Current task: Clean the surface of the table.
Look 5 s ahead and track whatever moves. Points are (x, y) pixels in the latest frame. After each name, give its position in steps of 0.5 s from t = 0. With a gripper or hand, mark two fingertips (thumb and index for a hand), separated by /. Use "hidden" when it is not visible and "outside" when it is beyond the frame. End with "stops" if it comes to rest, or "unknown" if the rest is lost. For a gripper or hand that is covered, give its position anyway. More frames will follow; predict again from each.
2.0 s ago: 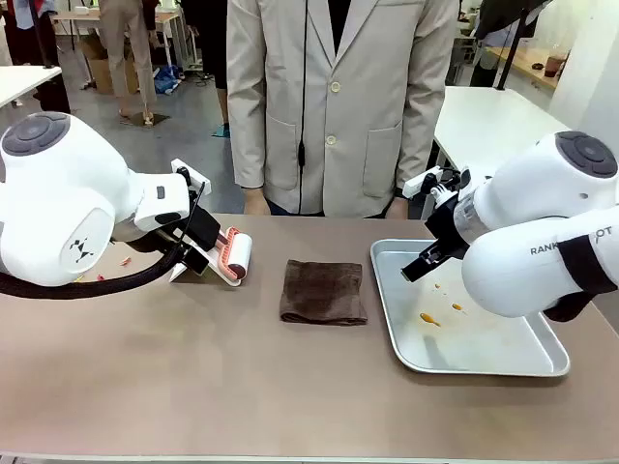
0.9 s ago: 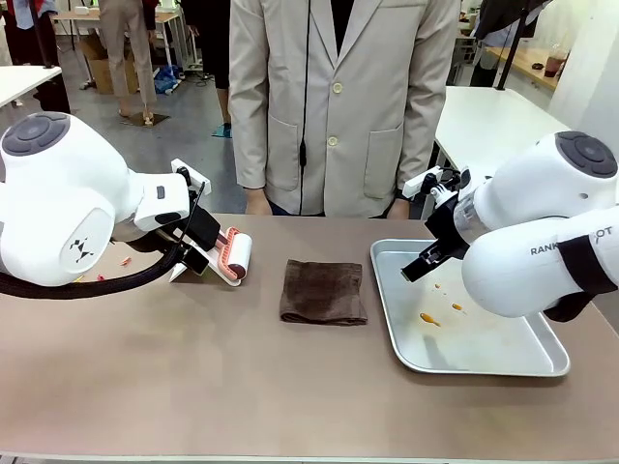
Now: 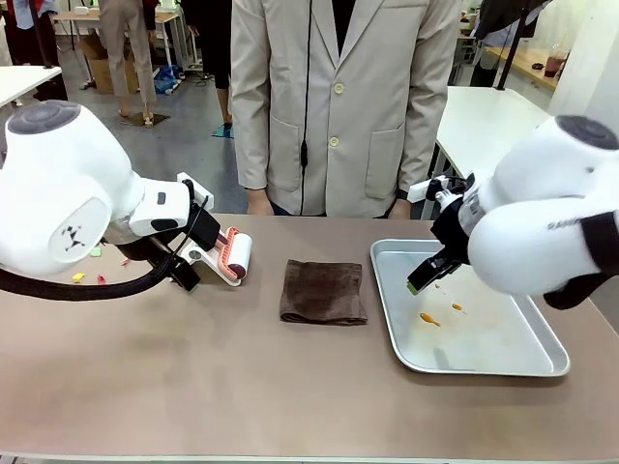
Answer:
robot's left gripper: (192, 292)/(161, 266) (174, 268)/(138, 259) (50, 205)/(28, 228) outside outside outside (43, 157)/(30, 194) (131, 170)/(98, 188) (142, 193)/(107, 207) (151, 197)/(117, 211) (153, 199)/(118, 212)
robot's right gripper: (446, 271)/(412, 288) (477, 264)/(439, 257) (561, 236)/(553, 201) outside outside outside (607, 220)/(597, 179) (467, 233)/(427, 219) (401, 273)/(354, 271) (378, 278)/(333, 263) (376, 279)/(331, 264)

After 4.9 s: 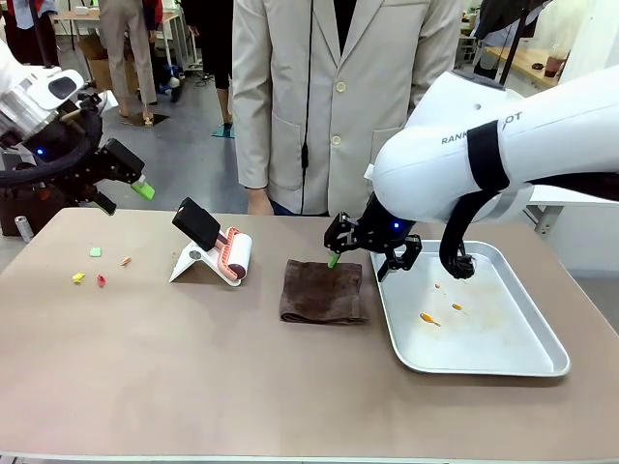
lint roller with black handle: (216, 241) (216, 241) (216, 241) (216, 241) (216, 241) (216, 241) (216, 241) (217, 240) (217, 239) (219, 232) (221, 222)
robot's left gripper: (151, 199)/(117, 212) (180, 204)/(147, 220) (199, 203)/(167, 222) (206, 210)/(176, 230) (207, 213)/(178, 233) (207, 212)/(177, 233) (204, 218)/(185, 231) (204, 218)/(192, 226) (202, 219)/(195, 224) (202, 219)/(195, 224) (205, 211)/(198, 216)
robot's right gripper: (377, 278)/(332, 263) (373, 282)/(329, 269) (357, 283)/(314, 274) (356, 283)/(313, 276) (365, 286)/(322, 280) (362, 289)/(320, 284) (356, 293)/(331, 291) (355, 295)/(333, 293) (344, 295)/(341, 295) stops

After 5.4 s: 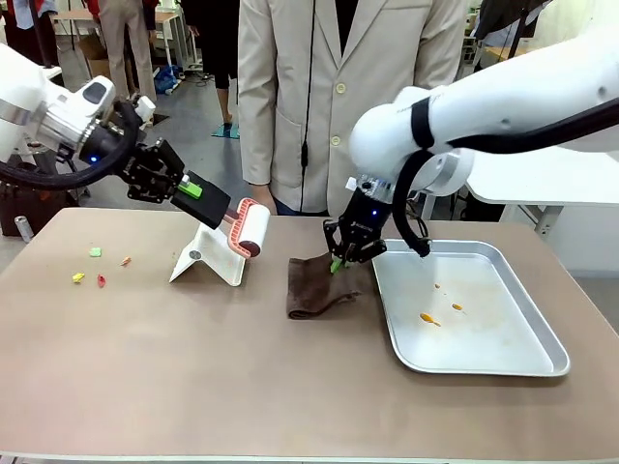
lint roller with black handle: (223, 214) (162, 212) (102, 210) (41, 208) (36, 211) (32, 214) stops
brown cloth: (326, 283) (376, 276) (426, 270) (476, 263) (510, 236) (545, 209) stops
hand on the left: (275, 216)/(267, 226) (275, 215)/(267, 226) (275, 215)/(268, 225) (276, 215)/(268, 224) (273, 216)/(265, 225) (270, 217)/(262, 226) (270, 218)/(262, 227) (270, 218)/(262, 227) (224, 175)/(211, 179) (193, 155)/(173, 158) (183, 169)/(154, 178)
robot's left gripper: (202, 197)/(197, 204) (147, 180)/(145, 190) (48, 160)/(52, 172) outside outside outside stops
robot's right gripper: (338, 274)/(335, 273) (331, 256)/(329, 254) (388, 268)/(387, 266) (492, 241)/(494, 237) (575, 189)/(579, 185) (562, 190)/(565, 187) stops

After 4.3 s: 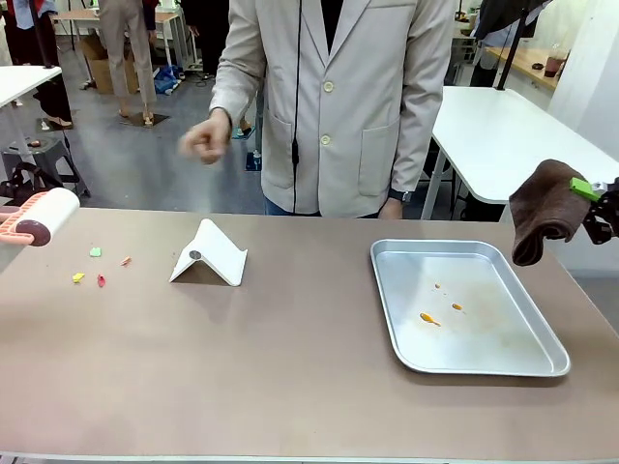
lint roller with black handle: (32, 217) (33, 216) (34, 215) (35, 218) (33, 233) (32, 248) (32, 257) (34, 261) (41, 260) (51, 257) (66, 252)
yellow scrap: (78, 277) (78, 277) (78, 277) (78, 277) (78, 277) (78, 277) (78, 277) (78, 277) hidden hidden (102, 255)
hand on the left: (197, 149)/(181, 150) (187, 163)/(162, 170) (177, 177)/(142, 191) (169, 189)/(127, 207) (169, 189)/(127, 208) (169, 190)/(127, 209) (168, 191)/(128, 211) (167, 193)/(129, 214) (224, 209)/(208, 218) (239, 223)/(231, 231) (244, 225)/(237, 234)
hand on the right: (379, 223)/(386, 233) (379, 223)/(386, 233) (379, 223)/(386, 233) (379, 223)/(386, 233) (378, 223)/(385, 233) (378, 222)/(384, 232) (374, 222)/(381, 232) (369, 221)/(375, 231) (364, 221)/(370, 231) (367, 225)/(374, 235) (371, 225)/(378, 234)
robot's left gripper: outside outside outside outside outside outside outside outside outside (13, 253)/(9, 261) (34, 249)/(30, 257)

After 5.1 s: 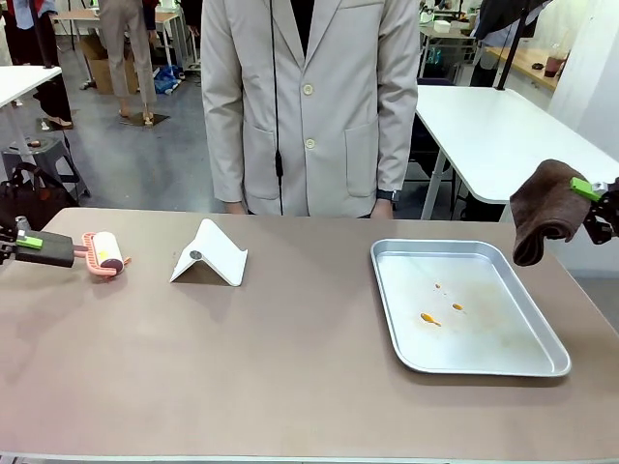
lint roller with black handle: (70, 251) (84, 247) (99, 243) (94, 221) (58, 202) (5, 203) hidden hidden hidden hidden hidden
brown cloth: (547, 208) (547, 208) (547, 208) (547, 208) (547, 208) (547, 208) (547, 208) (547, 208) (547, 208) (541, 212) (513, 237)
green scrap: hidden hidden (140, 227) (133, 203) (85, 178) (4, 175) hidden hidden hidden hidden hidden
red scrap: (104, 276) (123, 266) (141, 256) (140, 232) (88, 218) (1, 228) hidden hidden hidden hidden hidden
hand on the left: (246, 225)/(238, 234) (257, 223)/(249, 232) (268, 221)/(260, 231) (266, 216)/(258, 224) (266, 215)/(257, 223) (277, 222)/(269, 232) stops
hand on the right: (371, 224)/(378, 234) (379, 221)/(387, 230) (387, 217)/(395, 227) (392, 216)/(399, 226) (393, 218)/(400, 229) stops
robot's left gripper: (39, 248)/(35, 256) (64, 242)/(60, 250) (79, 237)/(76, 245) (77, 229)/(74, 237) (13, 189)/(14, 199) outside outside stops
robot's right gripper: (566, 189)/(569, 186) (566, 189)/(569, 185) (566, 189)/(569, 185) (566, 189)/(569, 185) (566, 189)/(569, 186) (566, 189)/(569, 186) (566, 189)/(569, 186) (566, 189)/(569, 186) (566, 189)/(569, 186) (565, 190)/(569, 186) (519, 224)/(520, 221)

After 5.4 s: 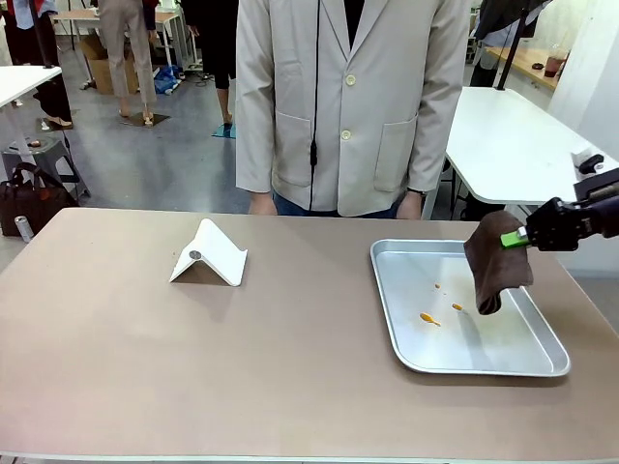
brown cloth: (497, 259) (506, 278) (504, 291) (490, 297) (479, 296) (461, 296) (436, 304) (427, 311) (429, 310) (454, 303) (473, 298)
robot's right gripper: (504, 245)/(503, 243) (514, 263)/(512, 262) (501, 280)/(499, 279) (479, 291)/(476, 290) (464, 294)/(461, 293) (443, 294)/(441, 293) (415, 304)/(413, 303) (405, 313)/(403, 313) (413, 313)/(411, 312) (440, 303)/(438, 302) (463, 296)/(460, 295)

